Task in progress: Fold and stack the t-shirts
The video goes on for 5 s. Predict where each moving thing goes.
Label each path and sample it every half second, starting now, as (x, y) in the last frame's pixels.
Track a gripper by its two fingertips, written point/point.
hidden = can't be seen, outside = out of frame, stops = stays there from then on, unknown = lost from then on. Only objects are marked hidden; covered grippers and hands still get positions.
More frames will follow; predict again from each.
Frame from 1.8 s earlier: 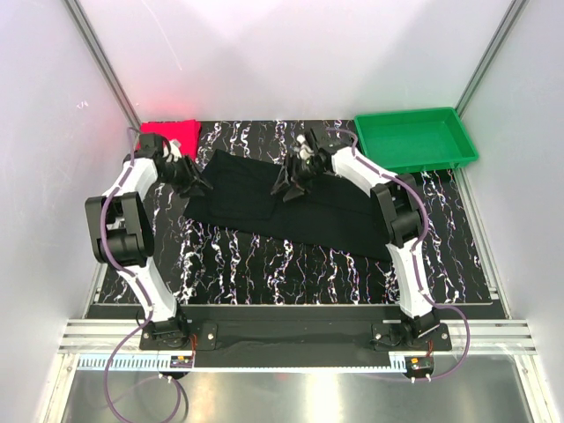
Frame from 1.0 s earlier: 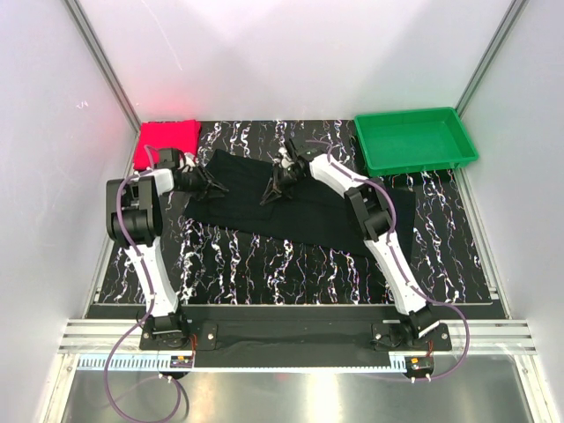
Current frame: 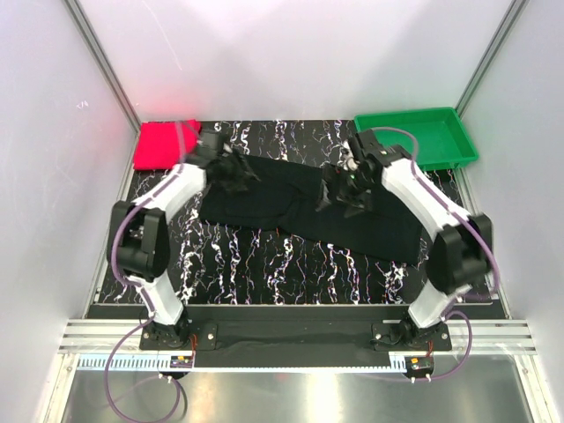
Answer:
black t-shirt: (310, 206) (311, 203) (307, 194) (308, 192) (302, 202) (287, 217) (281, 220) stops
robot's left gripper: (246, 187)/(257, 179) (252, 209)/(262, 199) (237, 181)/(249, 173) (242, 160)/(254, 155) (249, 156)/(260, 150) (253, 162)/(264, 158) (261, 160)/(270, 156) (263, 156)/(274, 150) (219, 152)/(234, 147) (217, 276)/(232, 268) (219, 295)/(232, 286)
robot's right gripper: (319, 209)/(345, 215) (351, 217)/(381, 221) (341, 235)/(368, 235) (331, 226)/(351, 224) (305, 253)/(325, 250) (248, 271)/(269, 272) (227, 272)/(247, 275) (235, 267)/(256, 270) (269, 241)/(292, 244) (317, 292)/(336, 297) (320, 302)/(329, 308)

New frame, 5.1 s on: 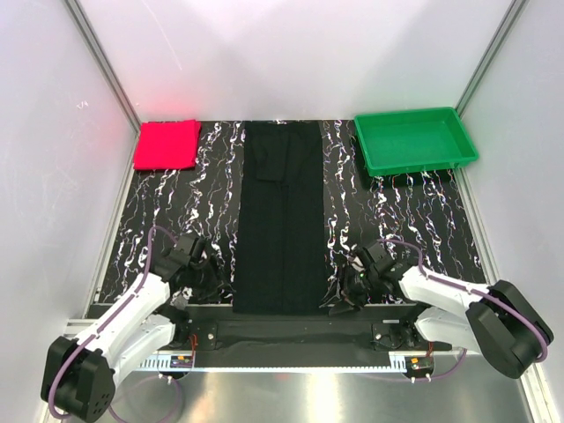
black t-shirt: (281, 219) (281, 219) (281, 219) (281, 219) (281, 219) (282, 199) (282, 183) stops
robot's left gripper: (220, 298)/(233, 289) (221, 302)/(236, 293) (225, 309)/(237, 300) (231, 306)/(237, 302) (235, 302)/(235, 302) (247, 246)/(247, 246) (245, 192)/(245, 192) (247, 185)/(247, 185) (246, 183)/(247, 182) (230, 172)/(238, 167) (260, 209)/(265, 206)
robot's right gripper: (320, 305)/(329, 311) (321, 306)/(330, 313) (318, 303)/(326, 310) (314, 301)/(322, 308) (320, 303)/(320, 303) (316, 246)/(316, 246) (320, 194)/(320, 194) (320, 188)/(320, 188) (320, 184)/(320, 184) (330, 156)/(339, 163) (303, 211)/(313, 215)

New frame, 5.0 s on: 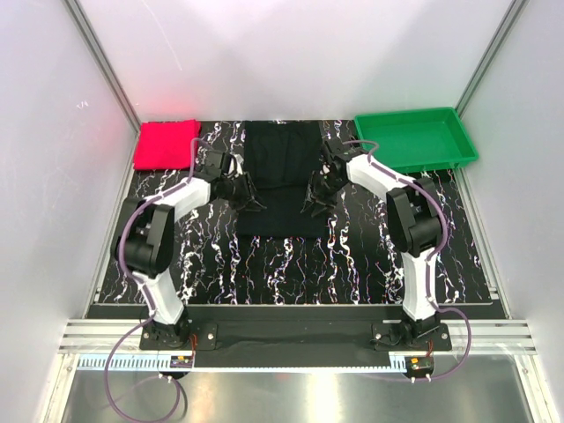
robot's left gripper: (260, 209)/(265, 206) (259, 181)/(263, 177) (249, 163)/(254, 158) (262, 212)/(266, 209) (251, 227)/(254, 226) (248, 233)/(250, 232) (236, 238)/(243, 233) (228, 259)/(236, 248) (225, 254)/(229, 242) (227, 245)/(230, 235) (228, 242)/(231, 233)
robot's right gripper: (303, 211)/(313, 215) (299, 181)/(309, 185) (328, 164)/(338, 169) (292, 212)/(292, 213) (288, 231)/(288, 231) (305, 240)/(305, 240) (337, 240)/(341, 244) (328, 244)/(338, 257) (320, 246)/(327, 257) (315, 241)/(321, 251) (312, 236)/(317, 247)

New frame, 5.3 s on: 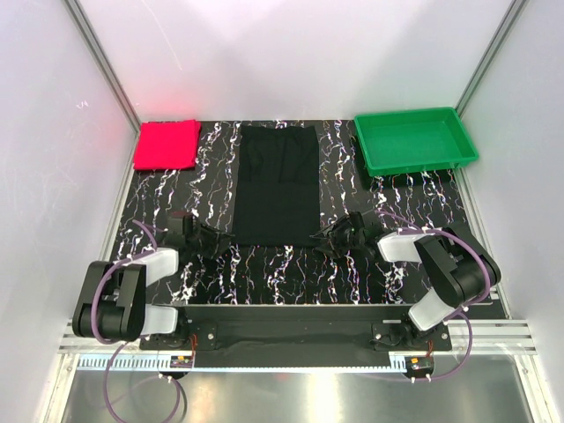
black t-shirt: (278, 187) (278, 187) (278, 187) (275, 193) (276, 208) (285, 222) (282, 226) (283, 221) (283, 215) (283, 211) (284, 208)
robot's left gripper: (229, 245)/(232, 236) (233, 243)/(235, 235) (234, 242)/(235, 237) (231, 246)/(231, 246) (229, 268)/(229, 268) (226, 259)/(226, 259) (224, 275)/(224, 275) (224, 245)/(224, 245) (233, 210)/(233, 210) (241, 186)/(241, 186) (242, 180)/(242, 180)
robot's right gripper: (312, 236)/(317, 246) (312, 236)/(316, 246) (312, 238)/(314, 243) (313, 246)/(313, 246) (314, 262)/(314, 262) (323, 281)/(323, 281) (327, 287)/(327, 287) (321, 243)/(321, 243) (326, 212)/(326, 212) (326, 194)/(326, 194) (324, 187)/(324, 187)

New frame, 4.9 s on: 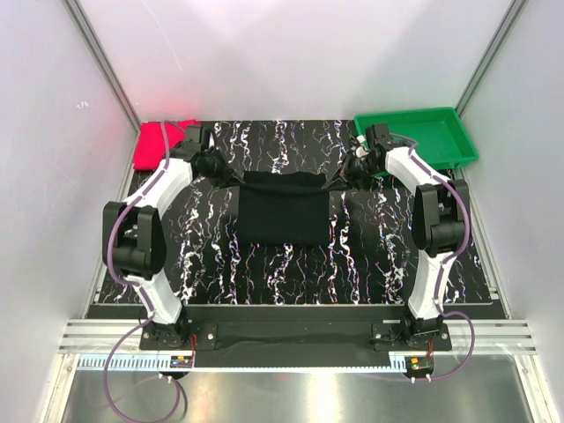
black t-shirt: (284, 208) (285, 205) (285, 201) (285, 197) (285, 205) (285, 216) (283, 237) (281, 254) (281, 250) (283, 240) (283, 222)
robot's left gripper: (242, 182)/(242, 182) (245, 178)/(245, 178) (247, 175)/(247, 175) (247, 172)/(247, 172) (242, 182)/(242, 182) (233, 231)/(233, 231) (226, 274)/(226, 274) (222, 275)/(222, 275) (227, 236)/(227, 236) (233, 209)/(233, 209) (240, 191)/(240, 191)
robot's right gripper: (324, 189)/(324, 189) (325, 182)/(325, 182) (325, 181)/(325, 181) (324, 179)/(324, 179) (328, 192)/(328, 192) (329, 244)/(329, 244) (337, 289)/(337, 289) (337, 276)/(337, 276) (331, 236)/(331, 236) (327, 212)/(327, 212) (323, 197)/(323, 197)

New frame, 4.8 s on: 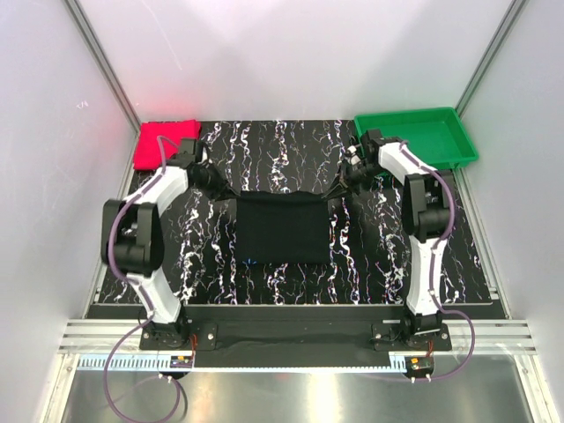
black t-shirt: (283, 227) (283, 211) (285, 209) (285, 209) (285, 209) (285, 209) (285, 209) (285, 209) (285, 209) (291, 207) (299, 207)
robot's left gripper: (237, 195)/(237, 195) (246, 175)/(246, 175) (230, 167)/(240, 160) (260, 171)/(265, 169) (270, 184)/(272, 182) (271, 173)/(272, 171) (262, 166)/(265, 163) (259, 181)/(262, 179) (254, 217)/(256, 215) (250, 222)/(252, 221) (236, 216)/(241, 213)
robot's right gripper: (324, 199)/(324, 199) (327, 192)/(327, 193) (330, 191)/(338, 197) (334, 171)/(344, 176) (308, 187)/(310, 188) (319, 184)/(320, 185) (322, 175)/(325, 177) (305, 182)/(310, 185) (271, 235)/(275, 237) (311, 242)/(315, 245) (333, 240)/(342, 244)

